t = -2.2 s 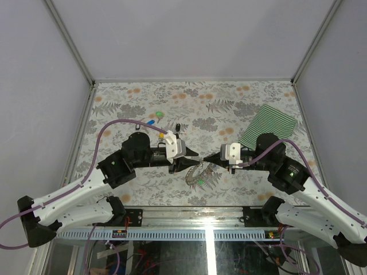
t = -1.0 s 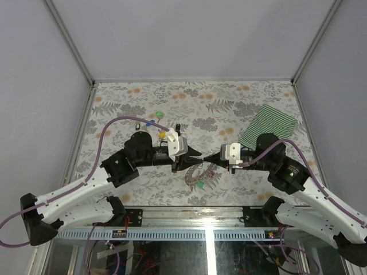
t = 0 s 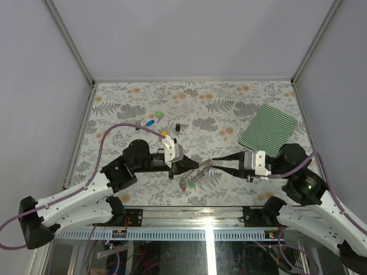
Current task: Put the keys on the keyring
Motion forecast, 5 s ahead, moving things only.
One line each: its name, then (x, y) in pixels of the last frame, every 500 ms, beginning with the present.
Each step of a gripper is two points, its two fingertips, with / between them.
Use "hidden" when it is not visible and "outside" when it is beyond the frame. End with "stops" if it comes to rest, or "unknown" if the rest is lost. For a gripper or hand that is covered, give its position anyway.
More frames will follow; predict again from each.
large metal keyring with tagged keys: (195, 174) (198, 179) (194, 177) (194, 179) (195, 179) (196, 171) (196, 164) (190, 158) (190, 160) stops
robot's left gripper: (200, 166)/(200, 166) (200, 167)/(200, 167) (200, 166)/(200, 166) (200, 166)/(200, 166) (198, 161)/(199, 167) (188, 158)/(190, 164) (188, 161)/(189, 165) (190, 158)/(192, 162) (189, 156)/(191, 159) (183, 158)/(185, 163) (181, 156)/(183, 162)
robot's right gripper: (211, 165)/(211, 159) (208, 172)/(209, 164) (203, 171)/(203, 164) (200, 169)/(200, 165) (199, 166)/(199, 166) (199, 161)/(199, 161) (193, 153)/(193, 153) (191, 152)/(191, 152) (190, 151)/(190, 151) stops

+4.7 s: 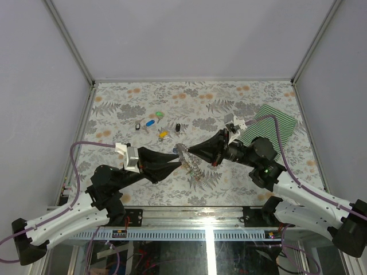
large metal keyring with tagged keys: (189, 162) (188, 163) (191, 158) (192, 154) stops
robot's left gripper: (181, 158)/(182, 163) (184, 154)/(186, 160) (181, 154)/(184, 164) (179, 145)/(183, 156) (187, 150)/(190, 160) (190, 147)/(192, 156) (191, 143)/(194, 152) (192, 144)/(194, 150) (191, 142)/(193, 146) (193, 145)/(193, 146) (192, 143)/(192, 143)
robot's right gripper: (189, 149)/(189, 149) (190, 151)/(190, 151) (191, 145)/(191, 145) (191, 139)/(191, 139) (192, 133)/(192, 133) stops

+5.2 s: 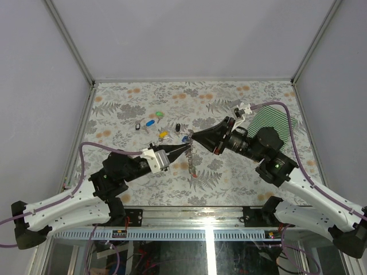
large metal keyring with tagged keys: (190, 154) (189, 172) (189, 179) (190, 176) (189, 179) (189, 180) (192, 179) (196, 178) (200, 174) stops
robot's left gripper: (191, 145)/(191, 145) (188, 160)/(188, 160) (187, 168)/(187, 168) (188, 169)/(188, 169) (188, 169)/(188, 169) (189, 170)/(189, 170) (188, 166)/(189, 170) (187, 158)/(190, 166) (191, 160)/(193, 167) (195, 162)/(197, 168) (197, 163)/(199, 169)
robot's right gripper: (192, 135)/(193, 134) (201, 145)/(203, 139) (198, 164)/(197, 159) (193, 166)/(192, 161) (190, 170)/(189, 165) (188, 168)/(188, 168) (189, 168)/(189, 168) (196, 166)/(196, 166) (200, 165)/(200, 165) stops

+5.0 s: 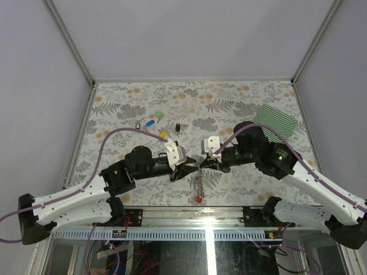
large metal keyring with tagged keys: (200, 177) (200, 176) (200, 178) (191, 181) (187, 180) (188, 179) (187, 179) (188, 180) (193, 179) (199, 174) (201, 170)
robot's left gripper: (198, 164)/(199, 169) (201, 167)/(201, 169) (199, 169)/(199, 169) (191, 173)/(191, 173) (188, 171)/(188, 171) (188, 171)/(188, 171) (188, 171)/(188, 171) (189, 170)/(189, 171) (189, 161)/(190, 169) (192, 157)/(194, 165) (197, 159)/(199, 165)
robot's right gripper: (200, 166)/(200, 166) (200, 166)/(200, 166) (198, 167)/(198, 164) (197, 166)/(197, 161) (192, 170)/(191, 163) (190, 171)/(189, 164) (188, 170)/(188, 167) (188, 168)/(188, 168) (194, 163)/(194, 163) (200, 160)/(200, 160) (202, 159)/(202, 159)

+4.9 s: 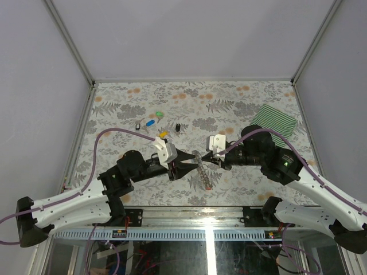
large metal keyring with tagged keys: (201, 170) (200, 172) (199, 173) (197, 174) (190, 173) (186, 165) (188, 171) (190, 177) (190, 176) (195, 177) (197, 167)
robot's left gripper: (197, 158)/(199, 165) (199, 160)/(200, 164) (200, 160)/(201, 162) (200, 161)/(200, 161) (193, 167)/(193, 167) (185, 159)/(185, 159) (187, 164)/(187, 164) (186, 163)/(186, 163) (187, 163)/(187, 163) (183, 149)/(185, 159) (174, 130)/(182, 135)
robot's right gripper: (202, 159)/(202, 159) (202, 159)/(202, 159) (201, 159)/(201, 159) (200, 160)/(200, 158) (197, 165)/(198, 154) (194, 162)/(193, 152) (193, 162)/(192, 154) (189, 166)/(188, 160) (187, 163)/(187, 163) (190, 160)/(190, 160) (203, 159)/(203, 159)

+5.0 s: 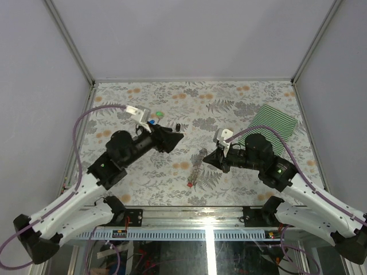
large metal keyring with tagged keys: (197, 166) (208, 171) (213, 174) (209, 170) (209, 173) (209, 175) stops
key with yellow tag: hidden hidden (163, 136) (163, 136) (163, 136) (164, 136) (166, 138) (172, 154) (175, 166) (175, 167) hidden
robot's left gripper: (174, 130)/(183, 134) (173, 127)/(188, 129) (164, 128)/(178, 129) (151, 130)/(161, 130) (153, 136)/(159, 135) (156, 137)/(160, 137) (159, 136)/(159, 136) (171, 153)/(171, 153) (173, 164)/(177, 165) stops
robot's right gripper: (203, 160)/(203, 160) (213, 160)/(213, 160) (215, 161)/(215, 161) (214, 162)/(214, 162) stops

